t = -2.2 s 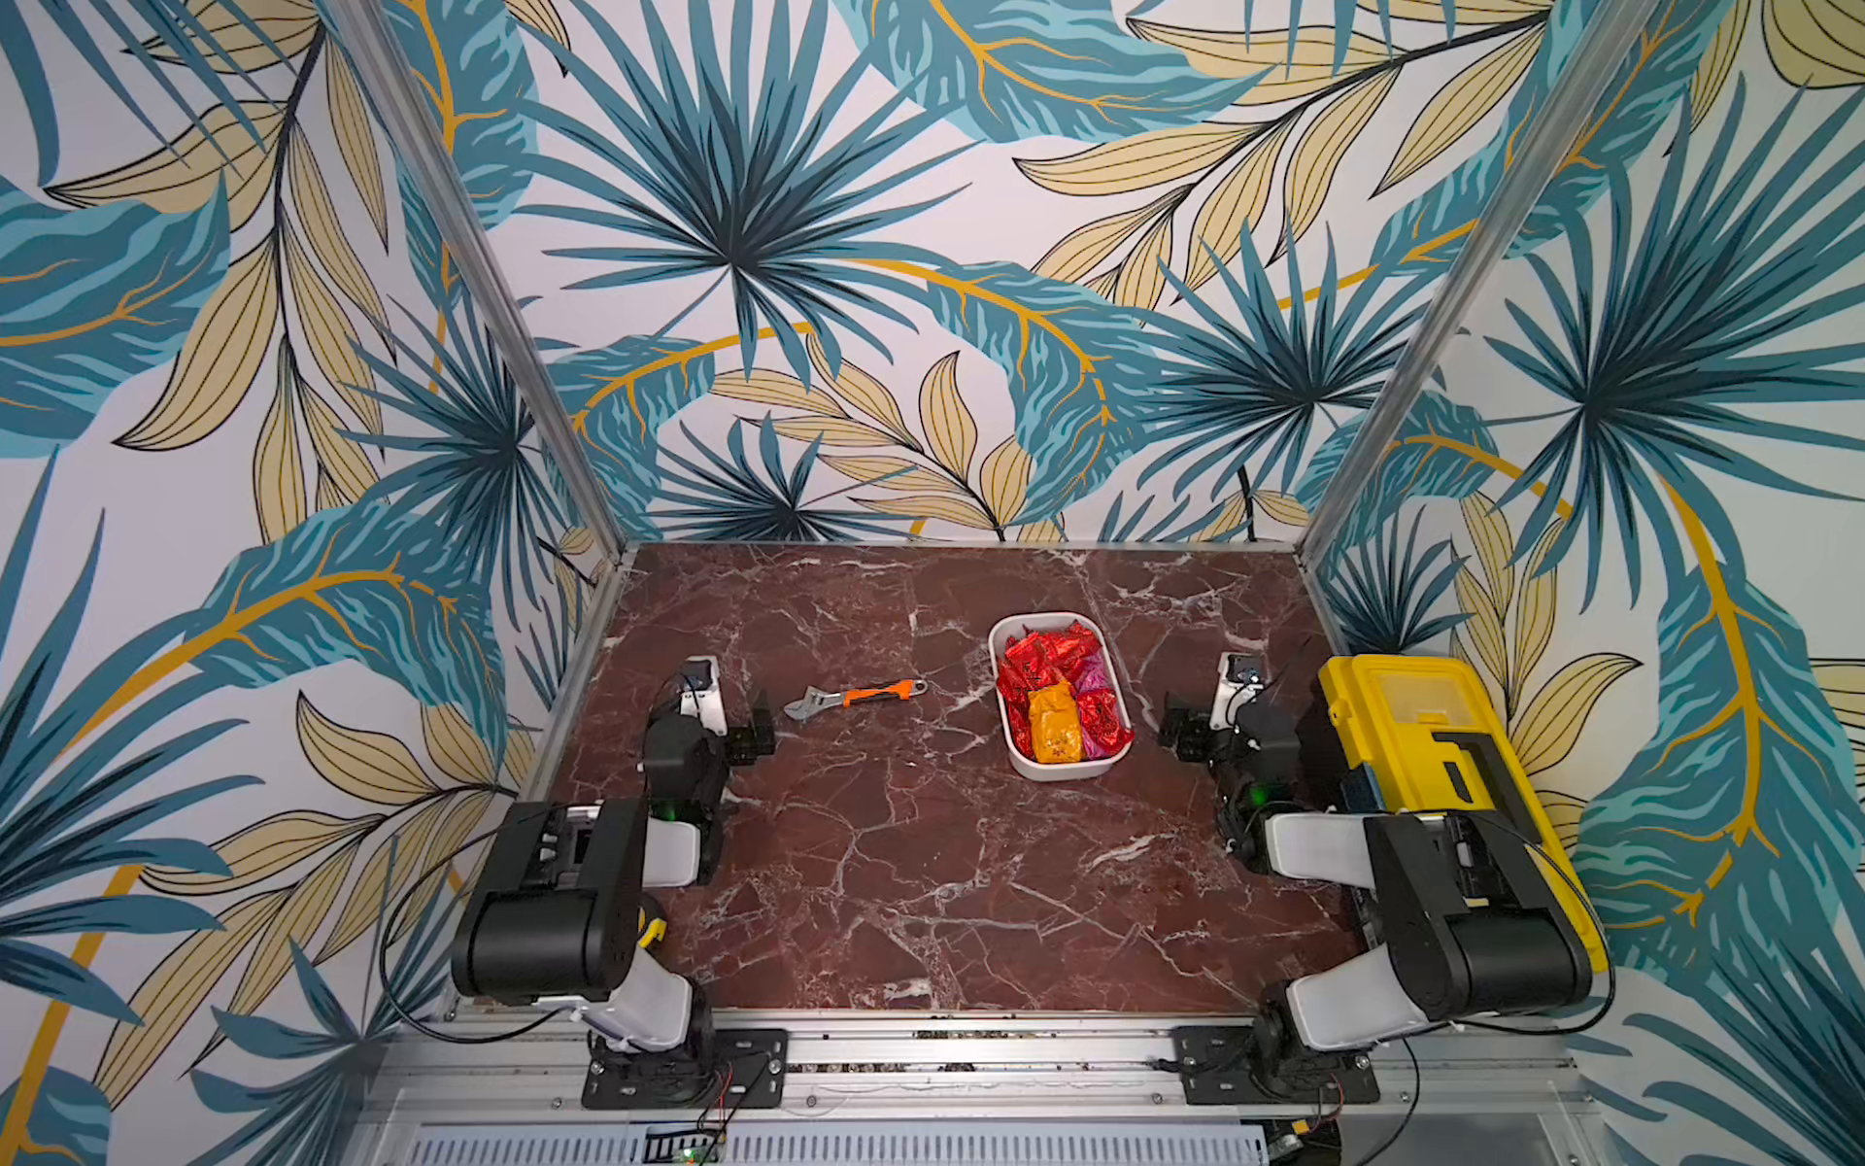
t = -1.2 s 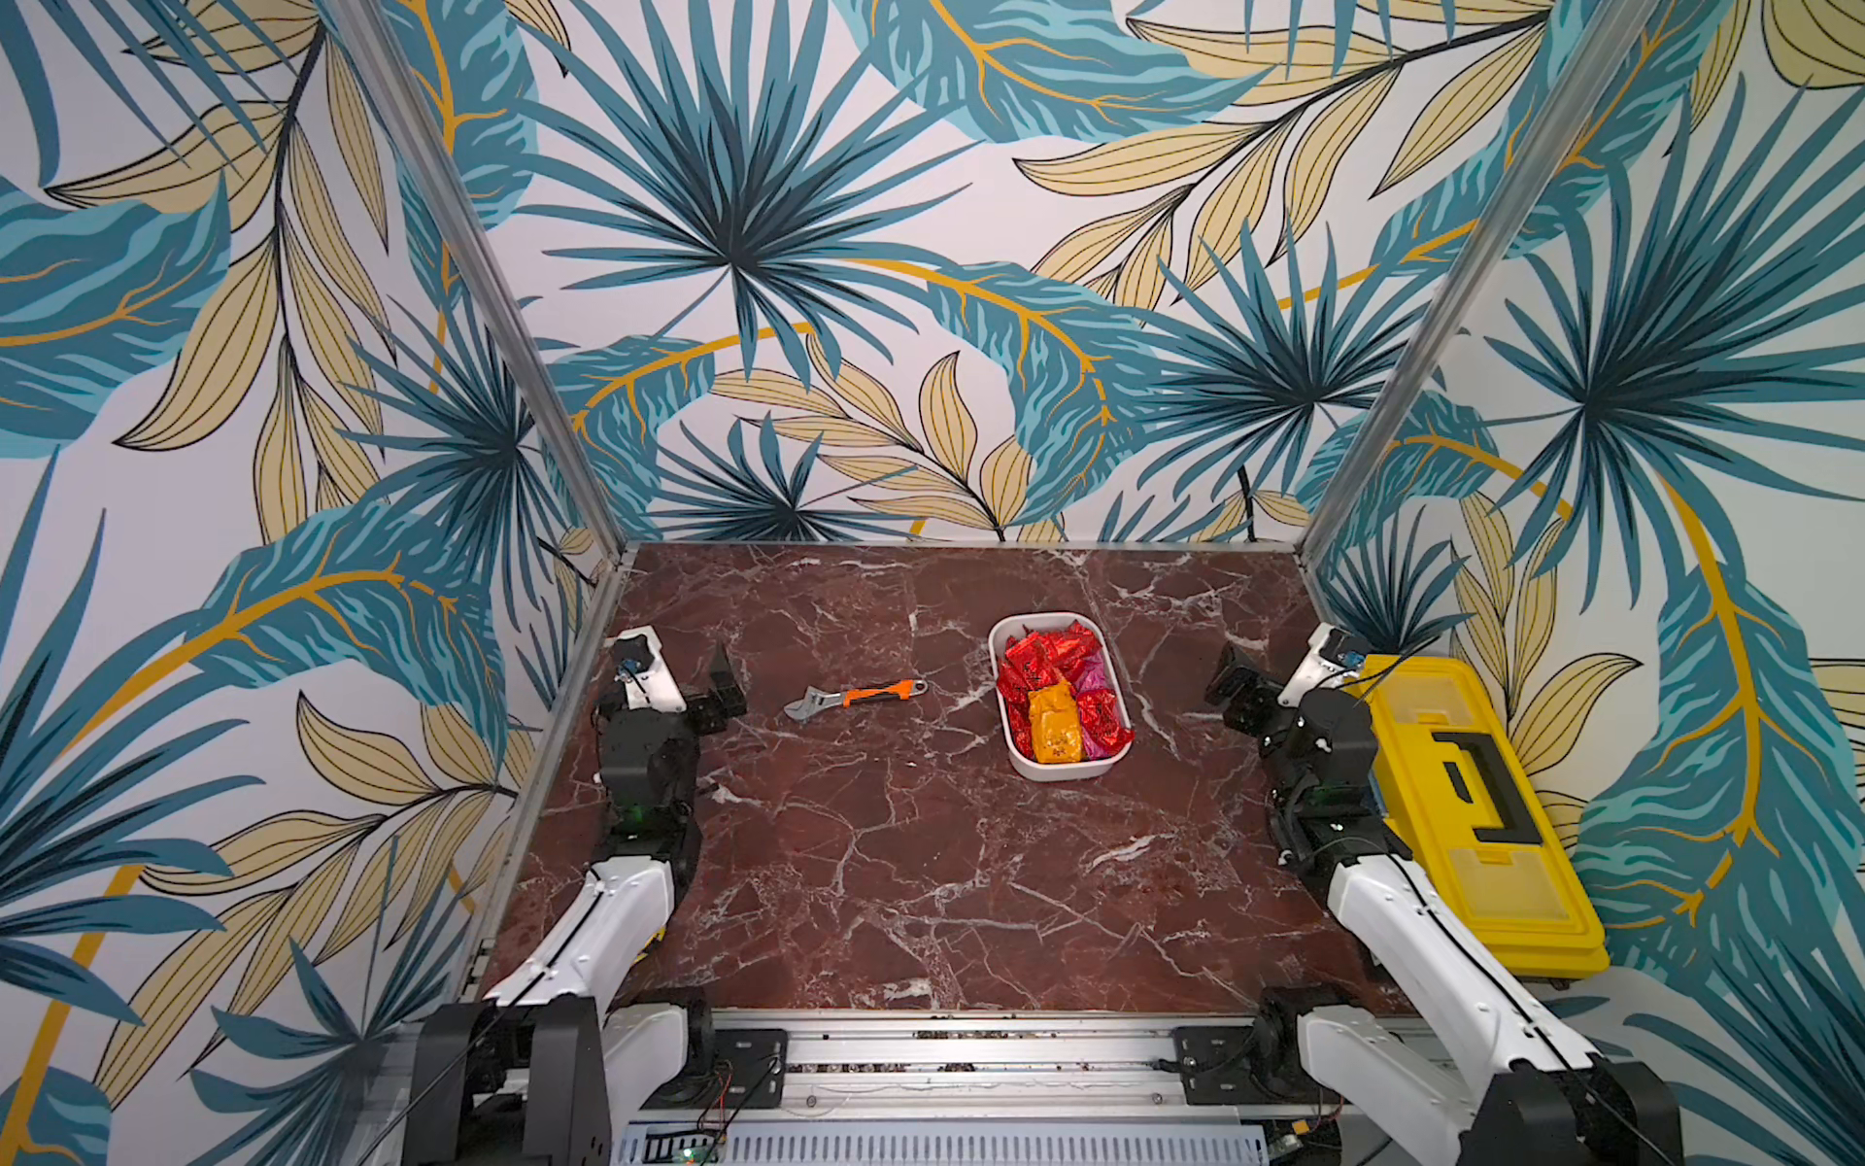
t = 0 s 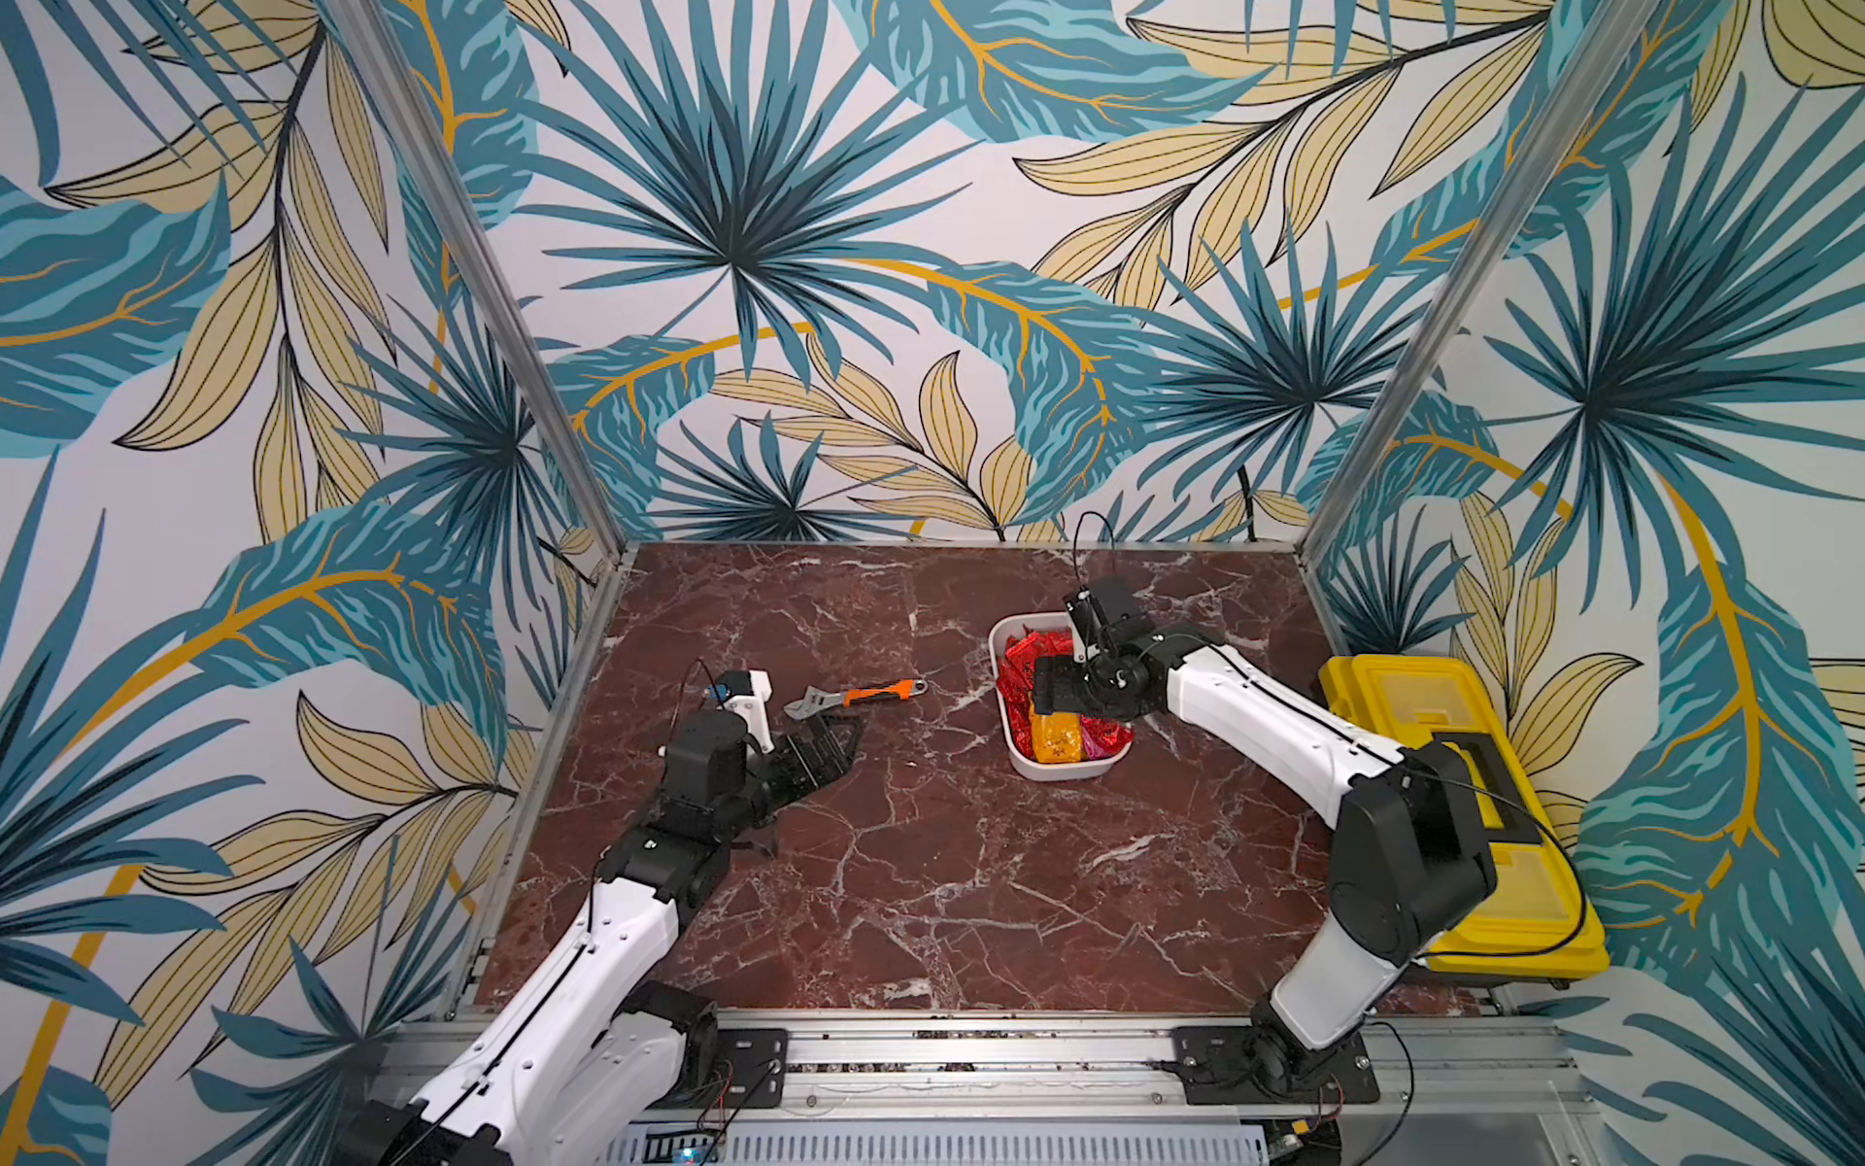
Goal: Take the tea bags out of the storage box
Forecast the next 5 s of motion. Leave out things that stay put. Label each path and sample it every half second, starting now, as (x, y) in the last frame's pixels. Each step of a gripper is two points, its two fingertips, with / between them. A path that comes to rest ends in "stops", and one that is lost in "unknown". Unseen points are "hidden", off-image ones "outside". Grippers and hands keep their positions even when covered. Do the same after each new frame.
orange tea bag: (1055, 723) (1056, 724) (1059, 724) (1058, 716) (1006, 732) (978, 741) (979, 749) (982, 761) (976, 758) (888, 807) (816, 848)
robot's left gripper: (810, 750)/(861, 723) (818, 752)/(868, 726) (818, 751)/(869, 725) (831, 749)/(880, 727) (942, 751)/(979, 754) (965, 757)/(982, 759) (971, 760)/(975, 761) (974, 772)/(975, 773) (920, 745)/(954, 752) (754, 785)/(812, 749) (712, 820)/(774, 775)
robot's right gripper: (1035, 695)/(1093, 698) (1029, 707)/(1083, 705) (1044, 709)/(1068, 707) (1053, 685)/(1064, 686) (996, 710)/(1006, 712) (968, 721)/(977, 724) (950, 715)/(994, 725) (960, 726)/(986, 726) (965, 727)/(970, 728) (868, 781)/(872, 782) (809, 820)/(821, 823)

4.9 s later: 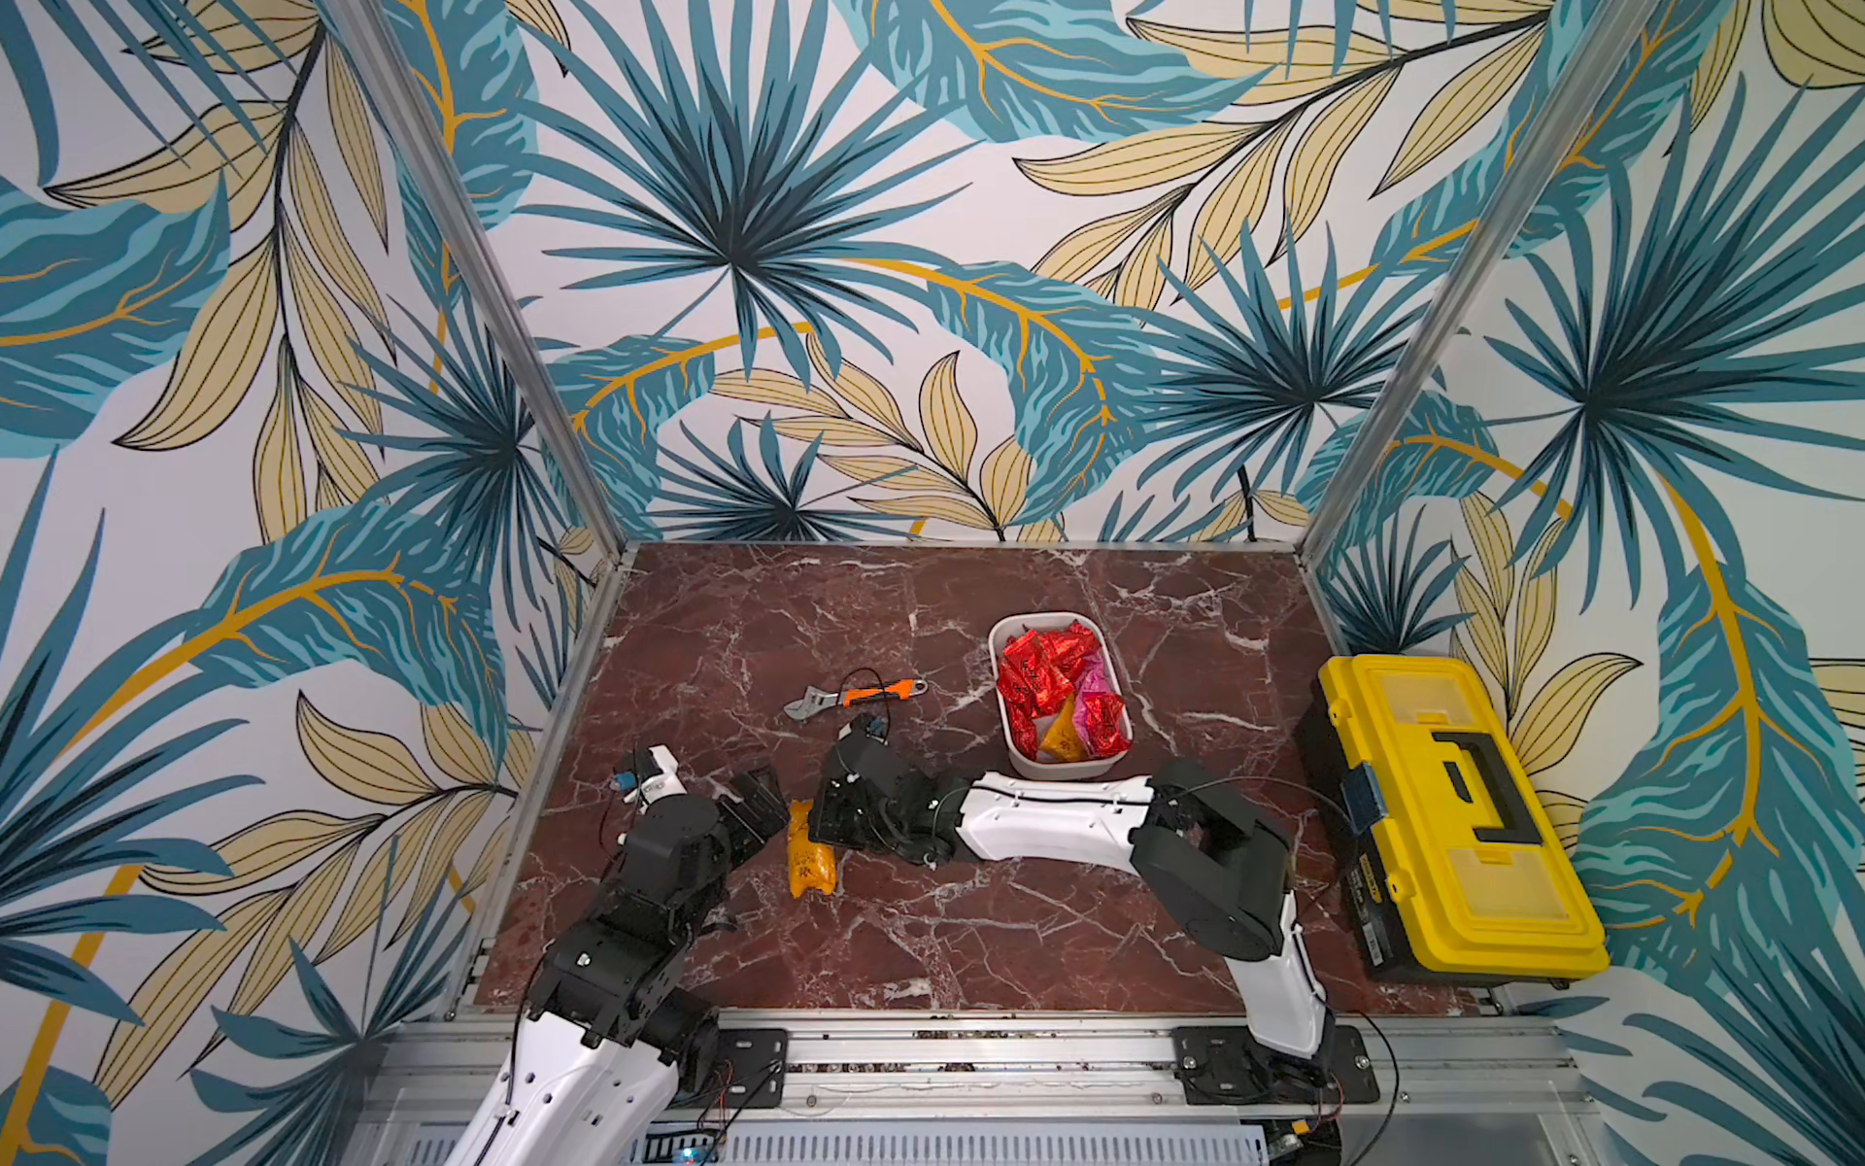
narrow red tea bag: (1099, 720) (1099, 720) (1099, 720) (1099, 720) (1100, 721) (1081, 731) (1012, 764) (922, 818) (899, 835) stops
robot's left gripper: (711, 817)/(772, 772) (732, 814)/(794, 776) (815, 776)/(870, 754) (885, 768)/(938, 754) (888, 764)/(940, 749) (886, 763)/(939, 749) (833, 763)/(884, 733) (794, 784)/(842, 748) (804, 785)/(847, 759) (908, 740)/(951, 728) (981, 679)/(1024, 670)
robot's right gripper: (809, 816)/(814, 817) (832, 800)/(867, 804) (1004, 700)/(1042, 703) (1100, 726)/(1142, 726) (1103, 721)/(1125, 719) (1111, 715)/(1113, 715) (1018, 757)/(1020, 757) (886, 837)/(888, 837) (877, 808)/(909, 809) (1065, 729)/(1099, 737) (1122, 743)/(1158, 753)

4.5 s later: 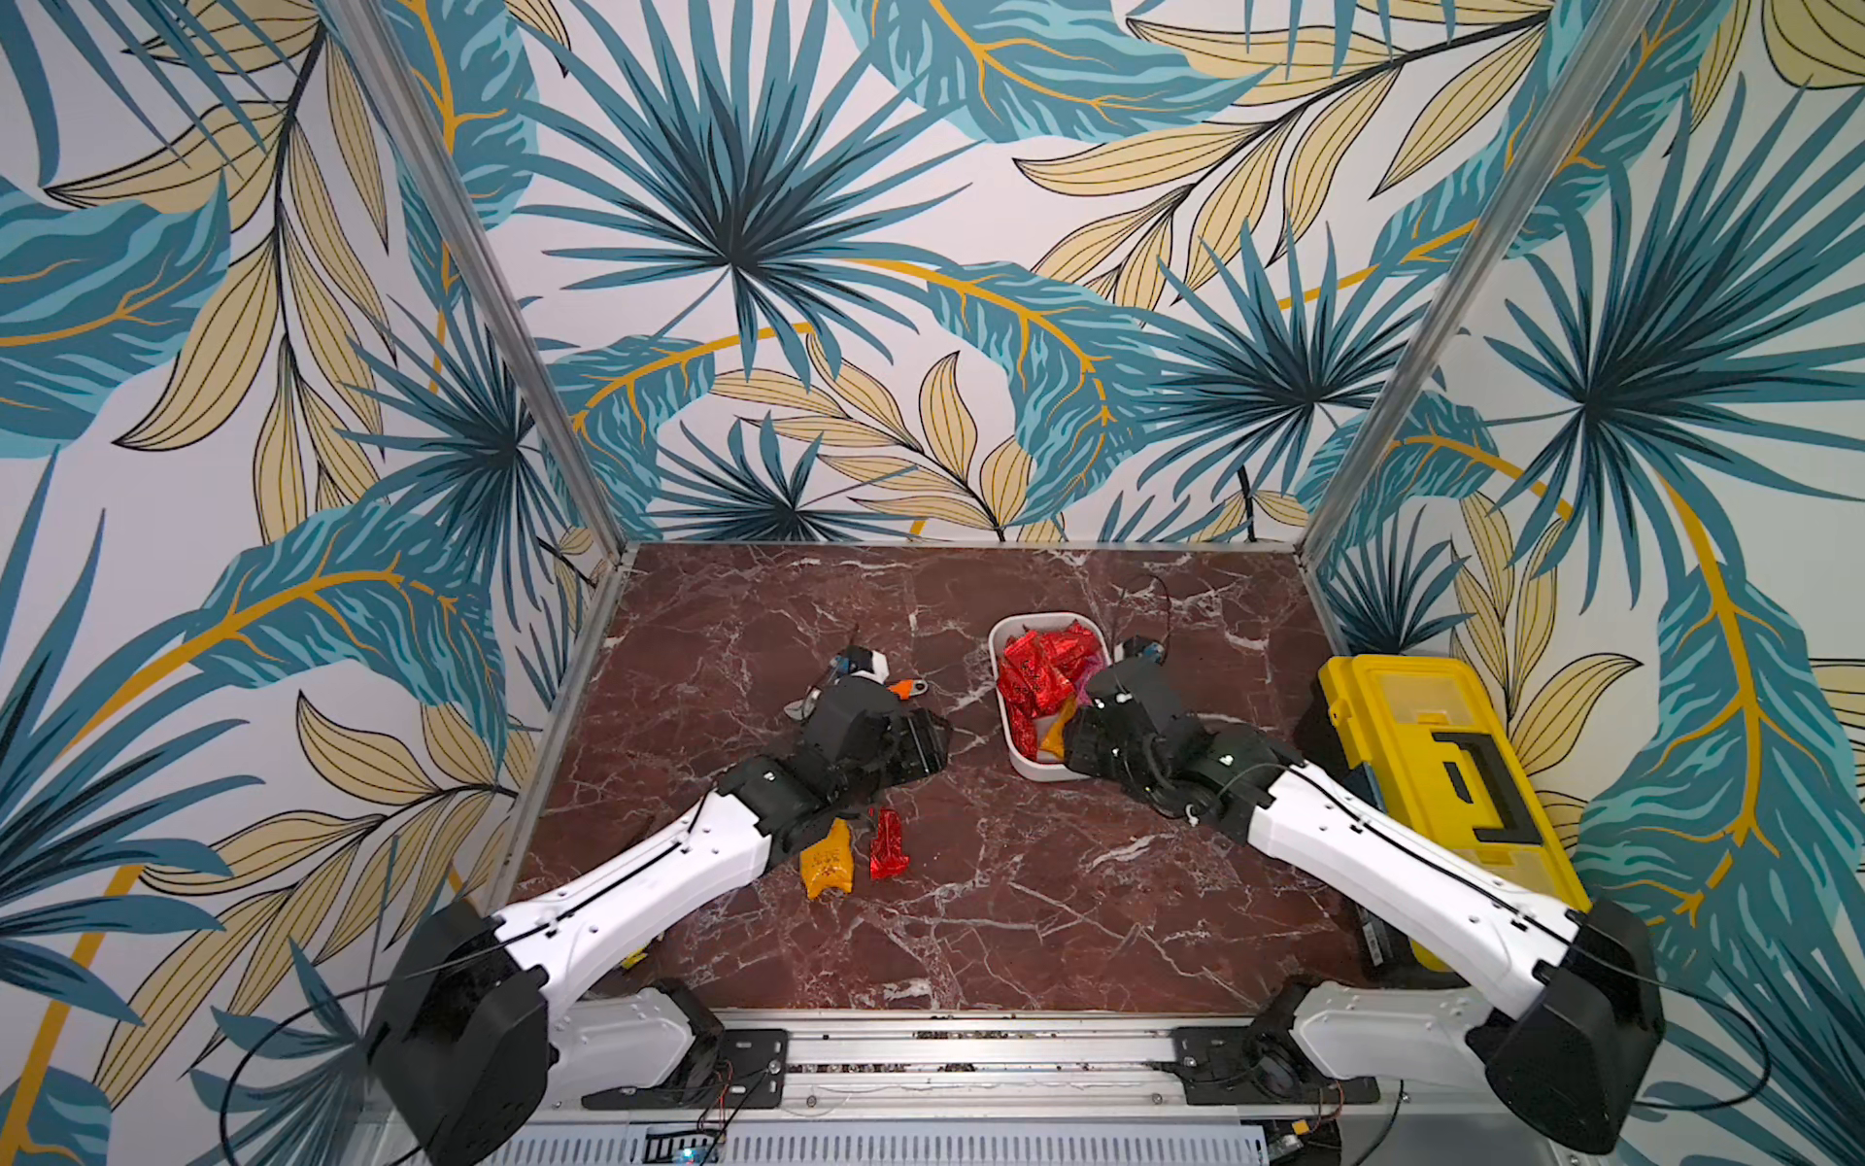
red tea bag: (1026, 662) (1026, 662) (1026, 662) (1026, 662) (1023, 651) (1012, 657) (1007, 716) (1005, 777) (994, 794) (944, 834) (944, 821)
robot's left gripper: (908, 740)/(951, 728) (981, 679)/(1024, 670) (983, 679)/(1008, 673) (1001, 676)/(1003, 675) (1009, 642)/(1012, 642) (968, 626)/(971, 627) (984, 709)/(985, 711) (983, 756)/(983, 759) (941, 702)/(975, 759) (839, 731)/(895, 720) (830, 746)/(885, 726)
robot's right gripper: (1065, 729)/(1099, 737) (1122, 743)/(1158, 753) (1124, 754)/(1160, 763) (1123, 755)/(1160, 763) (1122, 750)/(1162, 759) (1104, 726)/(1152, 726) (1029, 764)/(1066, 738) (990, 784)/(1000, 774) (982, 785)/(987, 783) (928, 824)/(934, 825) (954, 785)/(992, 788)

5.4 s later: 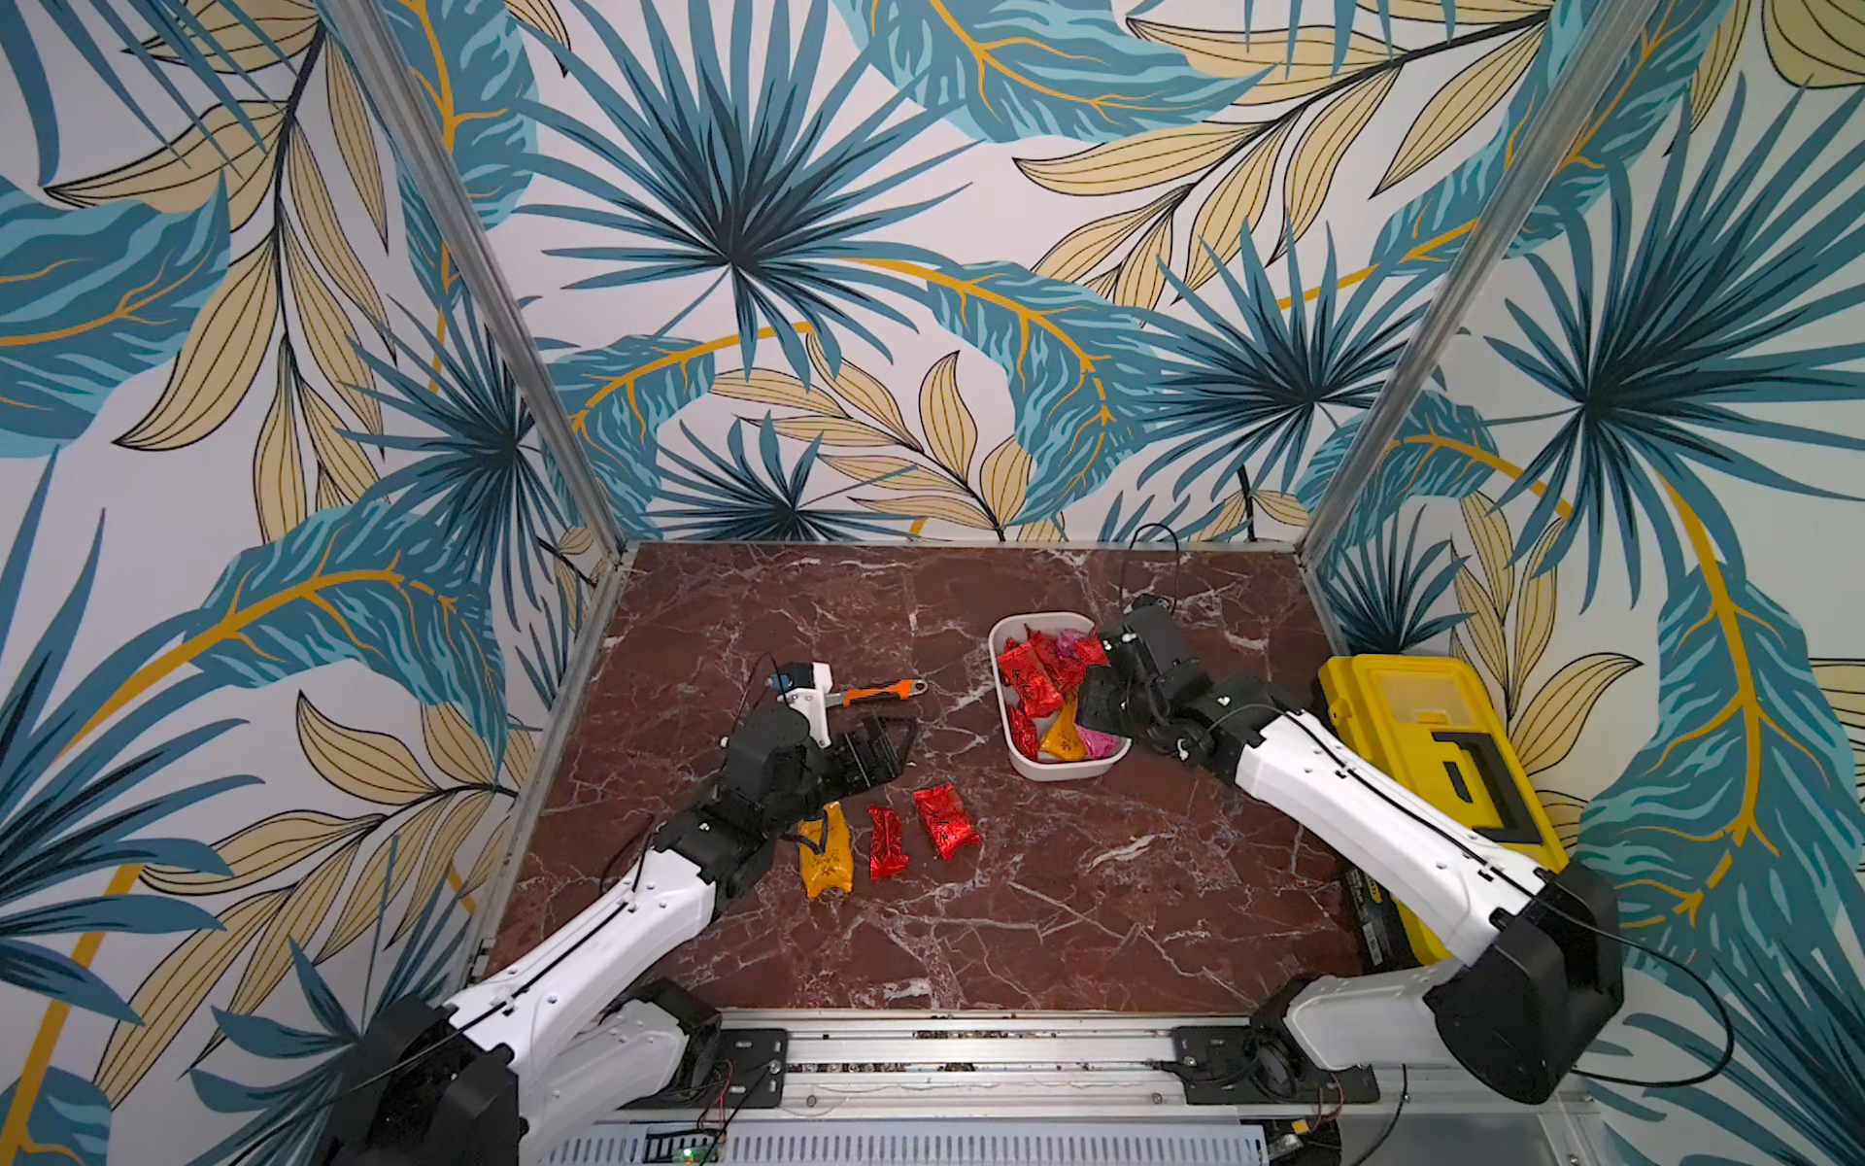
red tea bag: (1090, 653) (1088, 654) (1084, 655) (1085, 650) (1089, 630) (1036, 726) (975, 846) (938, 918) stops
robot's left gripper: (863, 741)/(915, 724) (885, 736)/(933, 721) (892, 732)/(940, 716) (892, 727)/(939, 711) (884, 726)/(931, 706) (868, 730)/(912, 702) (845, 751)/(889, 718) (893, 734)/(948, 714) (1006, 720)/(1066, 722) (1066, 717)/(1107, 718) (1083, 737)/(1107, 735)
robot's right gripper: (1080, 692)/(1121, 701) (1097, 660)/(1151, 675) (1099, 639)/(1133, 668) (1098, 635)/(1106, 644) (1109, 614)/(1111, 616) (1011, 800)/(1014, 799) (944, 912)/(948, 911) (956, 859)/(995, 857) (1124, 776)/(1165, 791) (1167, 798)/(1211, 814) (1168, 798)/(1211, 815)

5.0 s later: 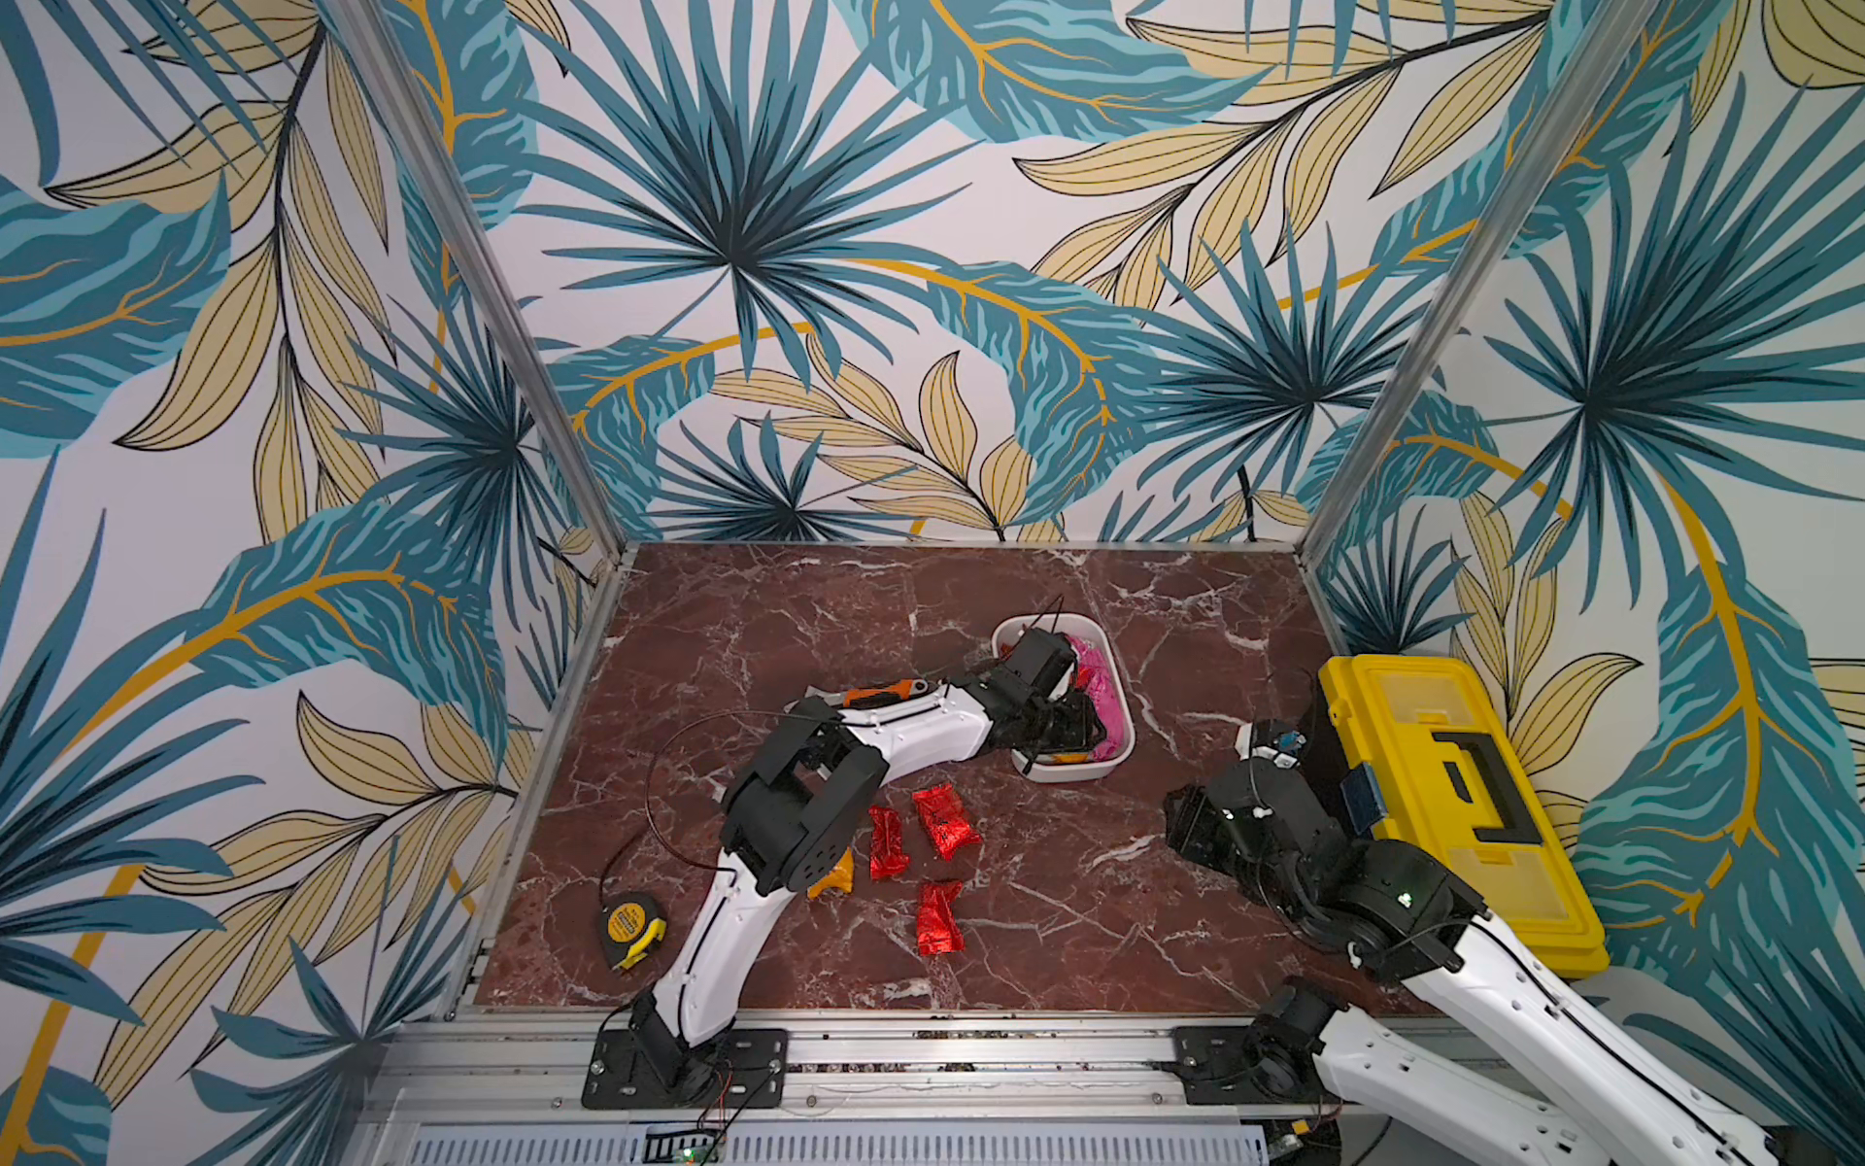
pink tea bag: (1101, 711) (1110, 694) (1081, 685) (1042, 737) (1033, 755) (996, 740) (945, 728) (917, 726) stops
robot's left gripper: (1083, 737)/(1107, 735) (1103, 713)/(1107, 712) (1057, 702)/(1059, 702) (1031, 751)/(1033, 752) (1023, 768)/(1025, 770) (934, 732)/(966, 754) (799, 732)/(850, 712) (783, 739)/(832, 711) (783, 742)/(831, 714) (797, 735)/(841, 707) (804, 731)/(846, 703)
robot's right gripper: (1168, 798)/(1211, 815) (1166, 797)/(1212, 814) (1119, 770)/(1166, 775) (1050, 754)/(1084, 735) (1037, 746)/(1049, 738) (1010, 723)/(1012, 722) (934, 699)/(937, 699) (911, 715)/(913, 716) (917, 713)/(945, 714) (1008, 655)/(1042, 654) (1015, 682)/(1050, 674)

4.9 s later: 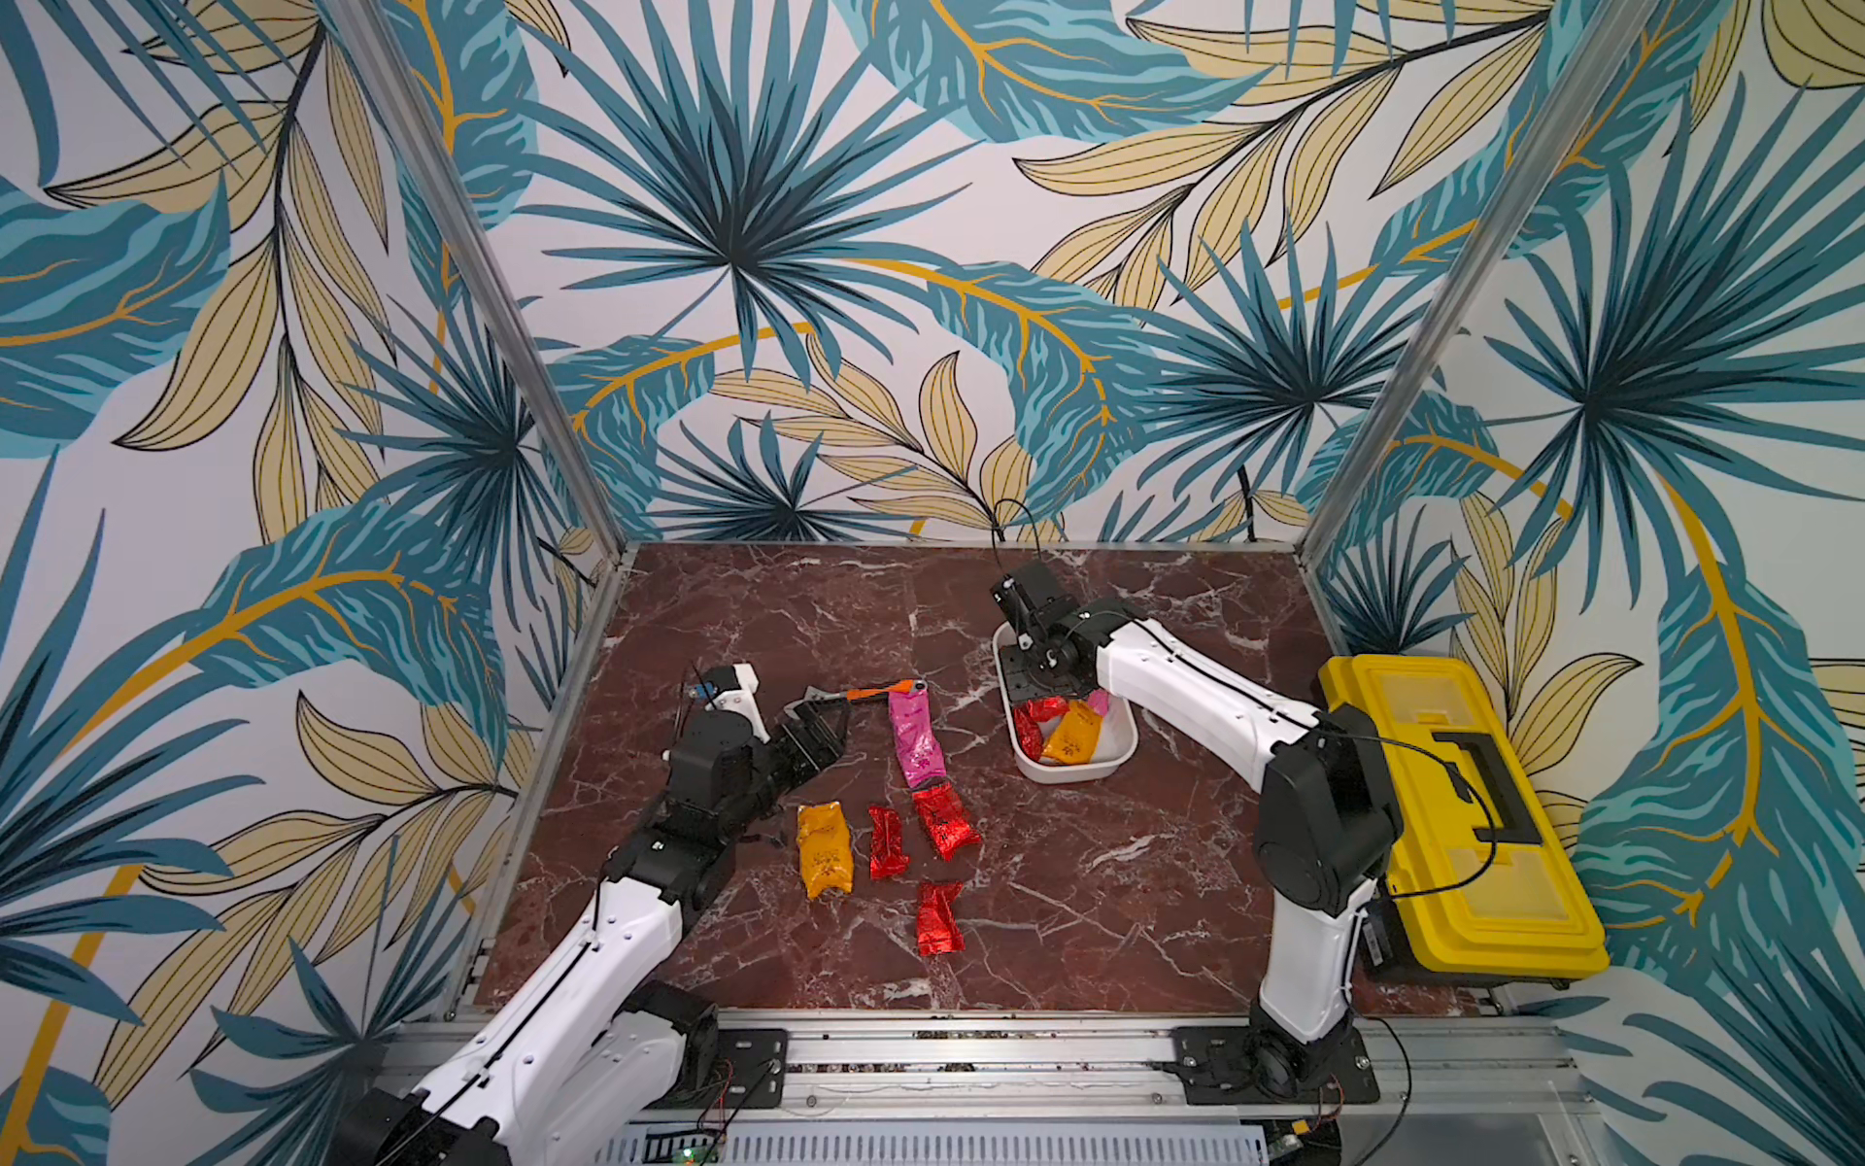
red tea bag: hidden (1032, 679) (1032, 679) (1029, 670) (980, 695) (920, 729) (860, 764) stops
robot's left gripper: (804, 732)/(846, 704) (806, 732)/(848, 705) (811, 730)/(851, 703) (823, 731)/(862, 704) (781, 757)/(818, 719) (754, 786)/(792, 745) (771, 742)/(818, 713) (893, 722)/(944, 711) (996, 716)/(1042, 707) (1036, 683)/(1076, 665) (1043, 677)/(1074, 659)
robot's right gripper: (1015, 680)/(1050, 672) (1013, 691)/(1044, 682) (1028, 698)/(1033, 696) (1040, 675)/(1042, 675) (902, 741)/(905, 740) (855, 758)/(860, 757) (853, 721)/(875, 719) (1023, 737)/(1045, 739) (1121, 721)/(1152, 730) (1108, 720)/(1133, 724) (1126, 740)/(1134, 742)

